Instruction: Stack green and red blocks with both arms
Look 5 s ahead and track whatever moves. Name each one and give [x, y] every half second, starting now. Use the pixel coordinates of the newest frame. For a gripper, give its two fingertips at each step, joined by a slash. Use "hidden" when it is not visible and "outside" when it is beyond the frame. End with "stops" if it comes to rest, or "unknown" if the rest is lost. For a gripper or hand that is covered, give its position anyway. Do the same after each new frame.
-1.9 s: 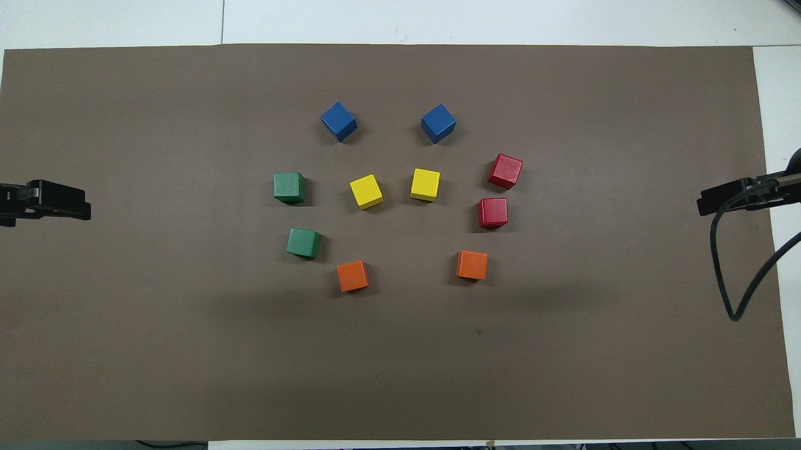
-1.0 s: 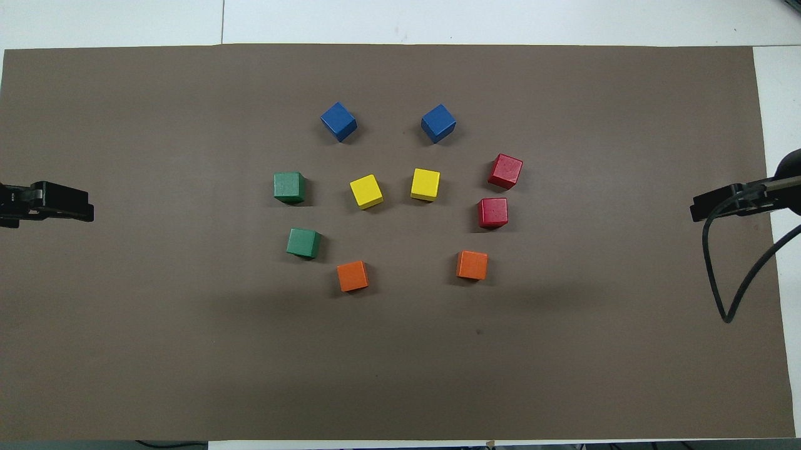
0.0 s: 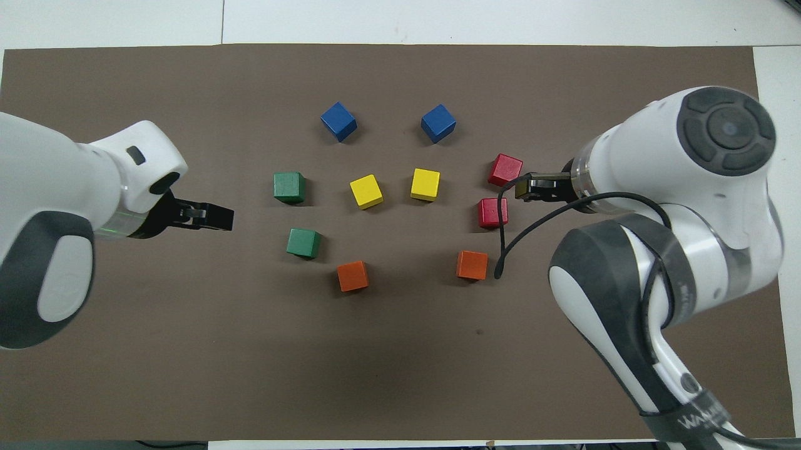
green block: [303, 243] [303, 243] [303, 243] [303, 243] [303, 243] [304, 243] [305, 245] [273, 226] [168, 222] [91, 237] [92, 254]
red block: [493, 212] [493, 212] [493, 212] [493, 212] [493, 212] [494, 212] [522, 200] [592, 178] [615, 178] [614, 186] [615, 196]
robot's left gripper: [249, 227]/[194, 221] [294, 239]/[246, 230] [308, 240]/[262, 231] [313, 238]/[269, 228] [323, 243]/[281, 233] [324, 245]/[284, 234] [319, 244]/[295, 238] [297, 228]/[272, 223] [191, 214]/[160, 212] [93, 236]/[63, 236] [106, 254]/[79, 254]
robot's right gripper: [567, 191]/[518, 187] [536, 193]/[492, 190] [527, 204]/[484, 201] [523, 215]/[482, 211] [517, 215]/[477, 211] [512, 213]/[477, 211] [529, 201]/[502, 201] [618, 172]/[589, 177] [634, 178]/[607, 180] [625, 186]/[599, 188] [629, 194]/[603, 196]

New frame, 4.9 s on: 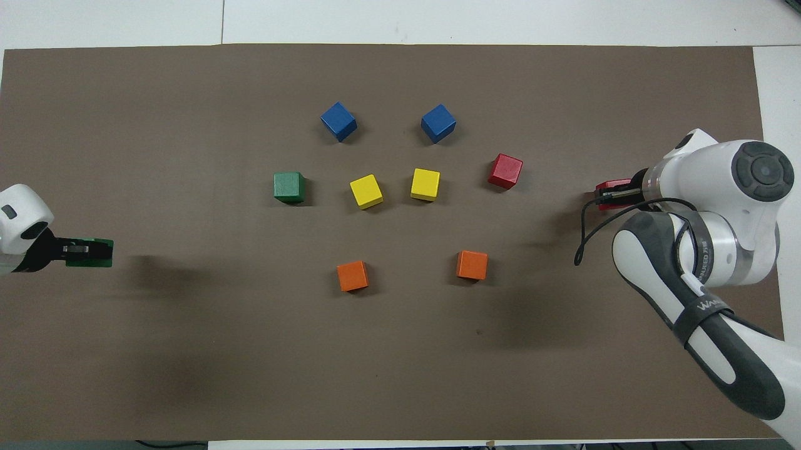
green block: [89, 252] [104, 259] [107, 261] stops
robot's left gripper: [103, 250]/[76, 250] [116, 257]/[90, 258] [119, 260]/[94, 261] [122, 261]/[97, 262] [123, 259]/[94, 260] [105, 234]/[59, 233] [215, 186]/[164, 188] [272, 178]/[224, 175] [301, 177]/[257, 174] [299, 176]/[255, 171] [309, 185]/[267, 180]
robot's right gripper: [628, 193]/[602, 196] [628, 196]/[602, 198] [623, 195]/[598, 197] [623, 195]/[597, 198] [621, 195]/[596, 198] [632, 194]/[590, 198] [650, 180]/[603, 184] [628, 137]/[573, 140] [564, 121]/[513, 121] [551, 135]/[507, 120] [528, 149]/[486, 132]

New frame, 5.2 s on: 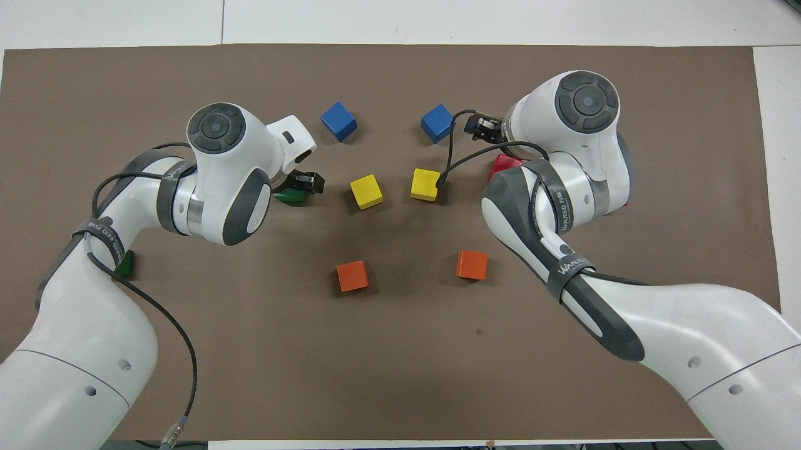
green block: [289, 188] [291, 188] [264, 182] [191, 181] [104, 213] [65, 250] [78, 261] [84, 262] [90, 262] stops
red block: [506, 171] [506, 171] [506, 171] [506, 171] [506, 171] [506, 171] [511, 170] [521, 166] [603, 161] [638, 165] [630, 174]
robot's left gripper: [310, 187]/[270, 182] [305, 190]/[281, 187] [297, 186]/[272, 183] [178, 187]/[148, 185] [77, 235]/[47, 230] [86, 260]/[57, 257] [95, 262]/[67, 260] [103, 265]/[75, 264] [106, 264]/[79, 265] [107, 264]/[80, 265] [113, 263]/[77, 262]
robot's right gripper: [519, 153]/[478, 135] [519, 162]/[478, 144] [527, 174]/[484, 158] [534, 173]/[491, 159] [533, 171]/[490, 157] [528, 173]/[487, 159] [522, 173]/[492, 164] [552, 165]/[522, 161] [640, 154]/[607, 160] [660, 159]/[630, 162] [647, 170]/[618, 173]

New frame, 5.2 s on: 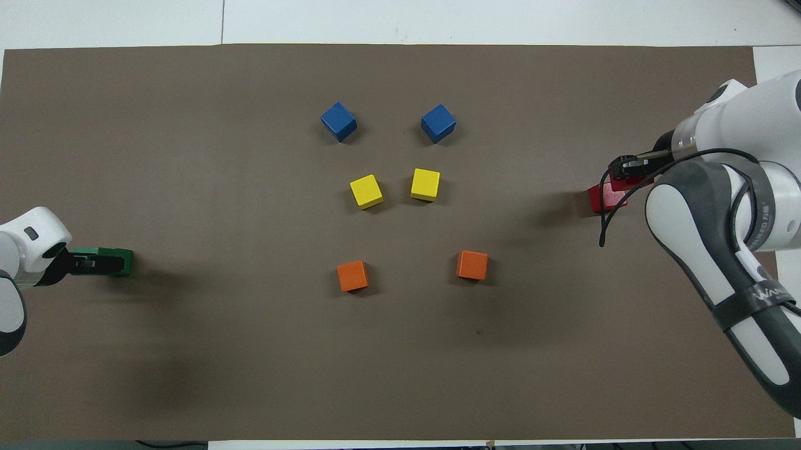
red block: [628, 176] [623, 176] [617, 180] [613, 184] [614, 187] stops
robot's left gripper: [117, 262]/[71, 262] [86, 241]/[35, 240] [43, 210]/outside [43, 198]/outside [58, 214]/outside [69, 221]/outside [60, 213]/outside [59, 206]/outside [58, 203]/outside stops
robot's right gripper: [646, 169]/[618, 172] [640, 166]/[613, 169] [631, 170]/[605, 173] [628, 178]/[602, 181] [628, 181]/[602, 184] [634, 182]/[607, 186] [636, 185]/[609, 188] [635, 186]/[609, 189] [642, 184]/[605, 189] [650, 180]/[603, 186] [694, 153]/[635, 159]

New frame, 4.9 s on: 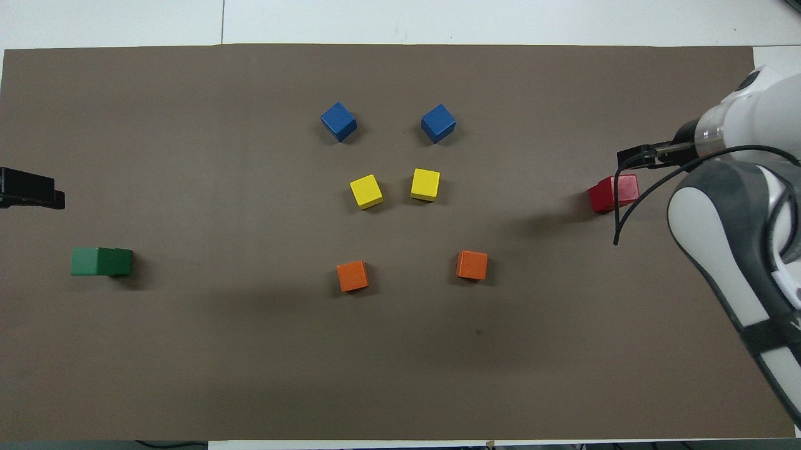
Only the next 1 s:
robot's right gripper: [679, 157]/[624, 162] [758, 169]/[686, 175] [777, 172]/[705, 175]

